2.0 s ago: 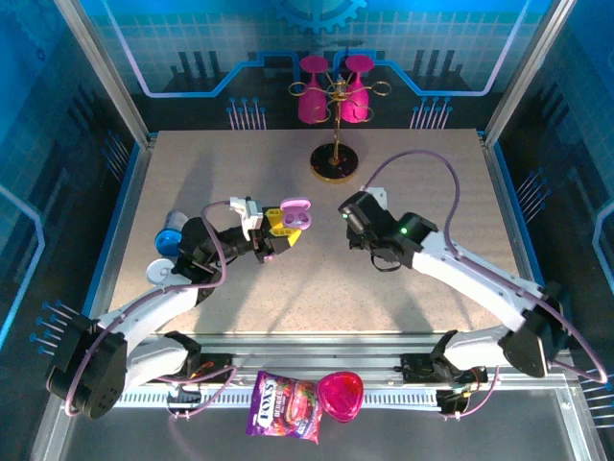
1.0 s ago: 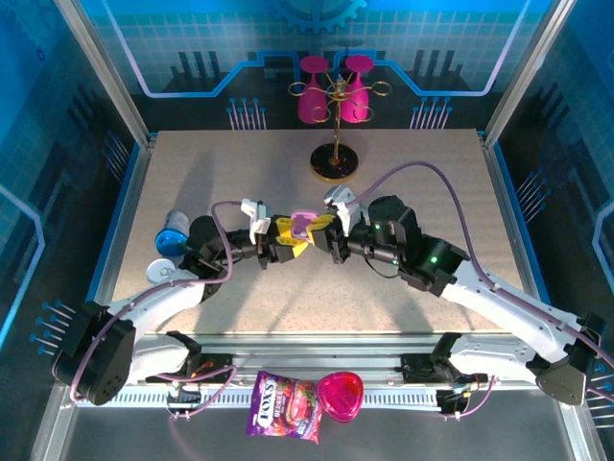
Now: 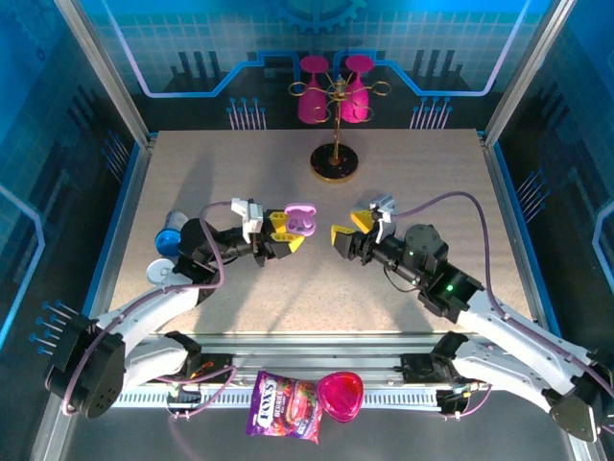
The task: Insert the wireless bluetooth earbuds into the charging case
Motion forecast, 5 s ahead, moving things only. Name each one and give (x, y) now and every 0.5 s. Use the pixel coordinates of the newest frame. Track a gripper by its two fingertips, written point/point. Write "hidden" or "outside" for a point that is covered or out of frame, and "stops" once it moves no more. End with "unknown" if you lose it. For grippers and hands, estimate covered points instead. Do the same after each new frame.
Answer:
purple earbud: hidden hidden hidden hidden hidden hidden hidden hidden (280, 269) (288, 275) (291, 275)
robot's right gripper: (334, 227)/(352, 216) (313, 240)/(327, 237) (265, 245)/(275, 243) (256, 254)/(266, 251) (252, 263)/(261, 258) (260, 262)/(269, 256) (269, 268)/(281, 261) (259, 257)/(270, 251) (268, 271)/(278, 265) (274, 276)/(286, 270) (284, 275)/(295, 268)

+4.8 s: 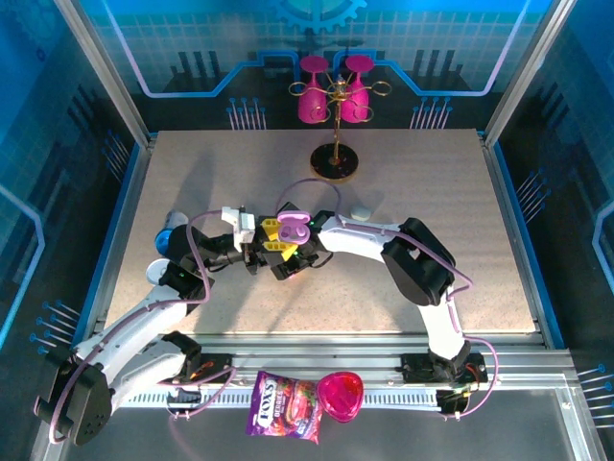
purple charging case: (294, 228) (294, 228) (294, 228) (292, 228) (290, 229) (289, 230) (289, 230) (288, 223) (292, 208) (295, 204) (296, 206)
purple earbud: (301, 231) (301, 231) (301, 231) (299, 232) (297, 233) (296, 233) (296, 233) (296, 226) (299, 210) (302, 205) hidden
robot's left gripper: (294, 229)/(296, 242) (294, 229)/(296, 242) (294, 229)/(296, 242) (294, 229)/(296, 242) (291, 229)/(293, 243) (290, 230)/(292, 243) (290, 230)/(292, 243) (289, 223)/(292, 236) (291, 210)/(297, 221) (294, 206)/(301, 216) (299, 213)/(305, 223)
robot's right gripper: (279, 275)/(291, 268) (282, 272)/(293, 265) (276, 273)/(286, 268) (290, 285)/(300, 280) (282, 266)/(292, 260) (282, 279)/(288, 273) (287, 280)/(289, 277) (305, 276)/(308, 274) (321, 238)/(325, 237) (312, 221)/(314, 220) (290, 209)/(293, 207)

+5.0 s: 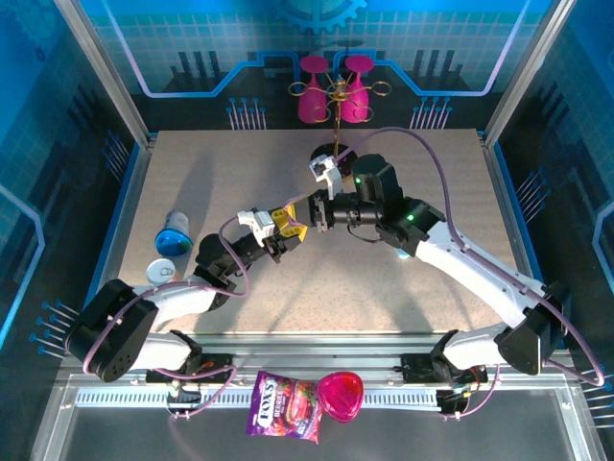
robot's right gripper: (290, 209)/(293, 207) (289, 211)/(292, 209) (287, 212)/(290, 210) (285, 214)/(289, 212) (287, 211)/(296, 206) (285, 214)/(295, 208) (286, 215)/(294, 209) (288, 217)/(297, 211) (289, 219)/(298, 214) (293, 215)/(305, 207) (280, 220)/(291, 211)

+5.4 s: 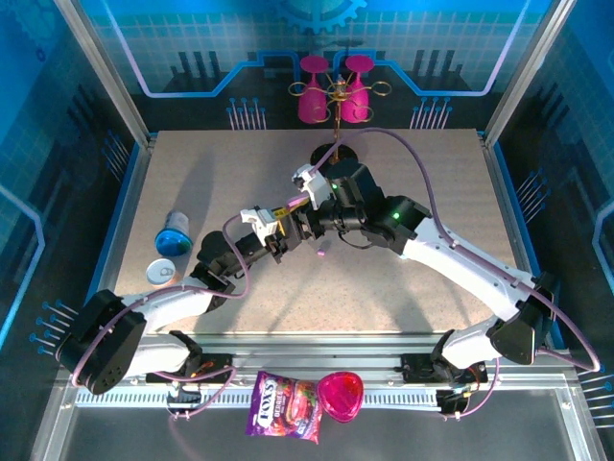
purple charging case: (299, 209) (299, 210) (299, 210) (284, 201) (278, 203) stops
robot's left gripper: (299, 213)/(306, 222) (299, 214)/(306, 223) (300, 214)/(306, 224) (283, 204)/(290, 213) stops
robot's right gripper: (281, 222)/(293, 213) (286, 220)/(298, 211) (290, 220)/(303, 211) (325, 224)/(337, 217) (323, 250)/(336, 250) (310, 257)/(321, 259) (311, 239)/(322, 242) (318, 238)/(330, 239) (312, 238)/(325, 238) (304, 248)/(316, 246) (299, 259)/(311, 254)

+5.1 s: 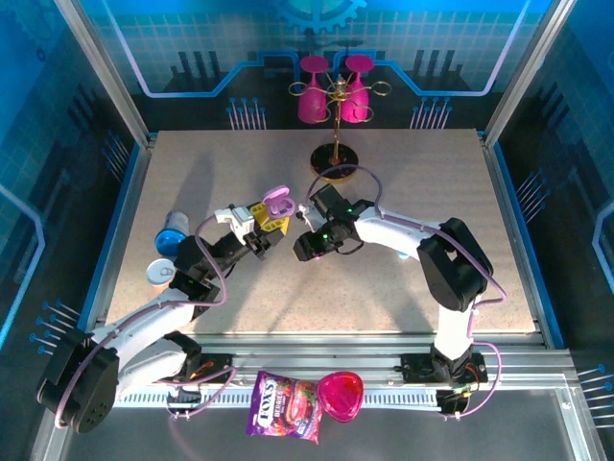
purple charging case: (279, 203) (278, 203) (278, 203) (278, 204) (278, 205) (278, 206) (279, 206) (284, 207) (289, 210) stops
purple earbud: (317, 256) (317, 256) (316, 258) (316, 260) (316, 261) hidden hidden hidden (300, 217) (293, 218) (288, 219)
robot's left gripper: (278, 206)/(286, 215) (276, 206)/(284, 215) (277, 206)/(285, 216) (278, 207)/(286, 216) (277, 207)/(285, 217) (278, 208)/(286, 217) (278, 208)/(286, 217) (283, 210)/(290, 219) (288, 215)/(294, 225) stops
robot's right gripper: (299, 256)/(311, 250) (298, 251)/(310, 246) (311, 263)/(321, 258) (312, 265)/(322, 261) (303, 256)/(313, 253) (310, 266)/(316, 263) (312, 265)/(316, 264) (322, 235)/(325, 233) (301, 216)/(304, 212) stops

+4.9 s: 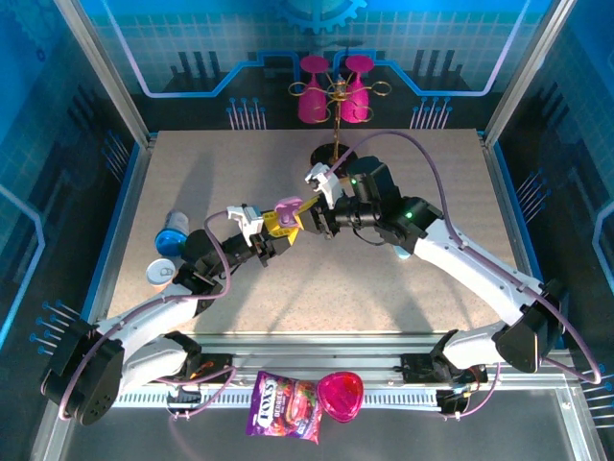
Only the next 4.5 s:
purple charging case: (290, 212) (293, 218) (297, 224) (297, 226) (297, 226) (297, 223) (328, 228) (341, 245) (343, 253) (343, 254)
robot's left gripper: (290, 217)/(296, 226) (290, 217)/(296, 226) (294, 222)/(299, 233) (297, 228)/(301, 240) (296, 222)/(300, 233) (297, 218)/(302, 229) (291, 221)/(310, 254) (298, 252)/(313, 283) (280, 229)/(303, 255) (216, 221)/(249, 230)
robot's right gripper: (297, 217)/(300, 213) (295, 219)/(302, 211) (299, 213)/(318, 196) (301, 210)/(322, 196) (308, 219)/(320, 217) (301, 219)/(302, 221) (332, 219)/(336, 221) (344, 250)/(350, 252) (349, 236)/(371, 243) (398, 224)/(432, 222)

